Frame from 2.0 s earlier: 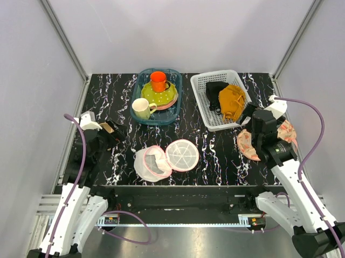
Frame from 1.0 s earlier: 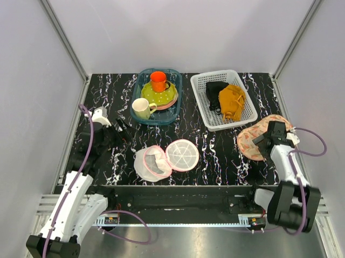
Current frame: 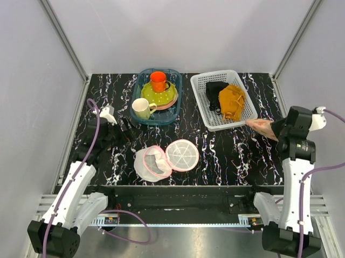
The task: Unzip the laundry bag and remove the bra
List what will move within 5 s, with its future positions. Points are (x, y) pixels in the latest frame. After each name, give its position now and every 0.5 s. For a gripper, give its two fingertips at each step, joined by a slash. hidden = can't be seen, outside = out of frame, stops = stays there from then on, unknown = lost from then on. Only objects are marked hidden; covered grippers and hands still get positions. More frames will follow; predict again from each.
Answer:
peach floral laundry bag: (271, 130) (226, 123) (184, 156) (184, 156) (184, 156) (179, 153) (180, 154) (182, 154) (181, 153) (172, 150) (168, 143)
white mesh bag with pink trim: (166, 160) (166, 160) (159, 160) (159, 160) (159, 160) (154, 158) stops
robot's left gripper: (126, 136)/(141, 131) (126, 128)/(141, 124) (126, 129)/(141, 125) (155, 142)/(169, 143) (156, 147)/(168, 147) (163, 139)/(163, 139) (164, 141)/(164, 141) (165, 142)/(165, 142) (169, 141)/(169, 141) (167, 134)/(167, 134) (167, 132)/(167, 132)
robot's right gripper: (276, 123)/(276, 123) (220, 112)/(220, 112) (181, 122)/(197, 128) (214, 137)/(231, 144) (208, 140)/(225, 147) (208, 152)/(223, 161) (200, 152)/(212, 160) (209, 152)/(209, 152) (205, 146)/(218, 152) (202, 129)/(213, 132) (194, 140)/(205, 132)

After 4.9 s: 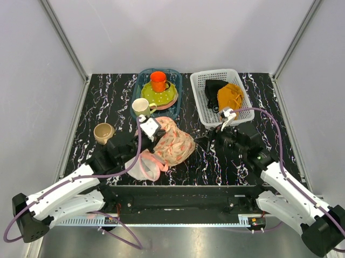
peach floral laundry bag: (167, 142) (171, 146) (172, 147) (171, 147) (169, 146) (186, 134) (214, 118) (234, 99) (229, 94) (220, 100) (215, 107)
robot's left gripper: (166, 132)/(166, 132) (171, 133)/(171, 133) (174, 136)/(174, 136) (176, 134)/(176, 134) (178, 131)/(178, 131) (185, 114)/(191, 124) (162, 102)/(179, 115) (182, 127)/(197, 140) (193, 140)/(206, 157) (195, 130)/(209, 143) (195, 124)/(195, 124)
robot's right gripper: (195, 140)/(205, 133) (191, 143)/(199, 132) (185, 156)/(189, 142) (184, 163)/(185, 149) (177, 166)/(177, 153) (177, 152)/(177, 152) (208, 128)/(208, 128) (225, 87)/(225, 87) (213, 94)/(213, 94) (208, 100)/(208, 100) (206, 103)/(206, 103)

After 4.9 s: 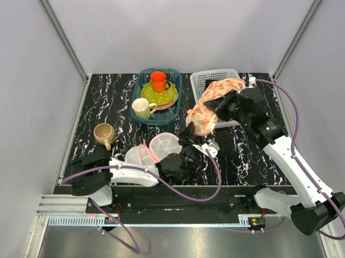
peach floral laundry bag: (216, 105) (210, 121) (211, 132) (201, 136) (199, 148) (200, 151) (201, 154) (205, 154) stops
robot's left gripper: (194, 123)/(198, 126) (188, 125)/(188, 125) (182, 130)/(182, 130) (173, 132)/(173, 132) (170, 138)/(170, 138) (172, 142)/(172, 142) (159, 130)/(173, 143) (173, 124)/(184, 128) (190, 129)/(196, 128) (194, 130)/(198, 129) (195, 129)/(195, 129)
robot's right gripper: (206, 105)/(206, 105) (204, 111)/(213, 123) (204, 139)/(214, 140) (198, 142)/(204, 136) (198, 142)/(208, 126) (185, 149)/(188, 137) (191, 135)/(191, 135) (200, 133)/(200, 133) stops

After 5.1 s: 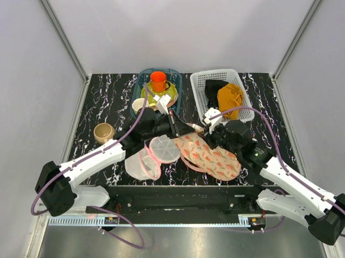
peach floral laundry bag: (207, 154) (214, 155) (214, 156) stops
robot's left gripper: (194, 129)/(194, 129) (181, 121)/(181, 121) (190, 130)/(194, 131) (197, 136)/(202, 139) (199, 130)/(202, 131) (195, 127)/(200, 128) (198, 127)/(202, 129) (196, 127)/(199, 128) (196, 129)/(198, 130) (196, 132)/(198, 133) (195, 134)/(198, 135)
robot's right gripper: (200, 133)/(200, 133) (210, 134)/(210, 134) (209, 136)/(209, 136) (208, 136)/(208, 136) (207, 137)/(207, 137) stops

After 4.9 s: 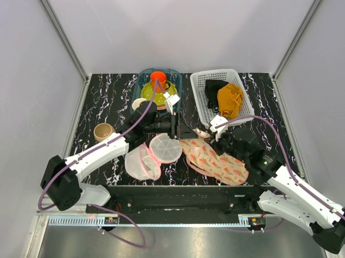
robot's left gripper: (194, 135)/(198, 135) (196, 133)/(200, 133) (193, 127)/(197, 128) (198, 127)/(201, 126) (200, 127)/(201, 127) (200, 128)/(200, 128) (196, 127)/(196, 127) (183, 128)/(183, 128) (178, 139)/(178, 139) (180, 132)/(183, 133) (185, 134)/(186, 135)
robot's right gripper: (206, 138)/(206, 138) (207, 138)/(207, 138) (207, 138)/(207, 138) (207, 138)/(207, 138) (207, 138)/(207, 138) (208, 137)/(208, 137) (207, 136)/(207, 136) (213, 140)/(213, 140) (216, 139)/(216, 139) (211, 138)/(211, 138) (211, 139)/(211, 139)

